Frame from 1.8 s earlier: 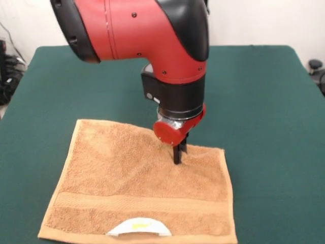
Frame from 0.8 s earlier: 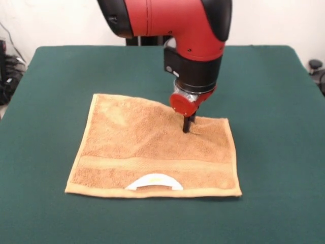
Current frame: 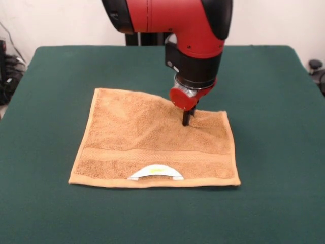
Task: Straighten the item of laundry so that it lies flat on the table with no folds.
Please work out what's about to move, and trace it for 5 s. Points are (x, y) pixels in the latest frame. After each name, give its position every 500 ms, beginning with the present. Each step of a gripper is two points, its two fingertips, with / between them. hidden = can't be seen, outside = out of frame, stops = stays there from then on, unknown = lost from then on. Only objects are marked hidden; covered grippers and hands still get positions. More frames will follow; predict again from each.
orange towel: (154, 142) (154, 138) (154, 134) (154, 125) (155, 119) stops
white arch with yellow print: (156, 172) (156, 168) (156, 162) (156, 151) (156, 145) stops
gripper: (190, 121)/(190, 121) (190, 118)/(190, 118) (189, 114)/(189, 114) (187, 103)/(187, 103) (194, 91)/(183, 100) (193, 91)/(182, 100) (188, 83)/(177, 93) (175, 103)/(162, 112) (169, 121)/(155, 131) (172, 126)/(159, 136) (173, 127)/(160, 137)

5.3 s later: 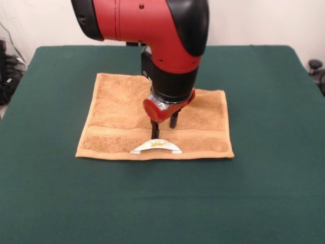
orange towel: (155, 119) (155, 120) (155, 121) (155, 121) (154, 121) (150, 134) (145, 150) (143, 153) stops
white arch with yellow print: (156, 145) (155, 146) (155, 147) (155, 147) (155, 148) (146, 165) (138, 186) (136, 191) stops
gripper: (173, 128)/(159, 137) (172, 130)/(159, 138) (172, 130)/(158, 138) (171, 131)/(158, 139) (171, 131)/(157, 140) (167, 141)/(152, 151) (159, 165)/(142, 176) (157, 166)/(140, 177) (155, 145)/(136, 155) (150, 131)/(130, 140) (154, 126)/(135, 135)

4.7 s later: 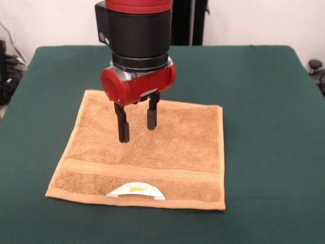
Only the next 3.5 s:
gripper: (150, 129)/(130, 138) (157, 124)/(139, 133) (154, 119)/(136, 128) (152, 116)/(133, 125) (148, 112)/(129, 121) (148, 112)/(129, 121) (150, 112)/(130, 121) (159, 99)/(139, 107)

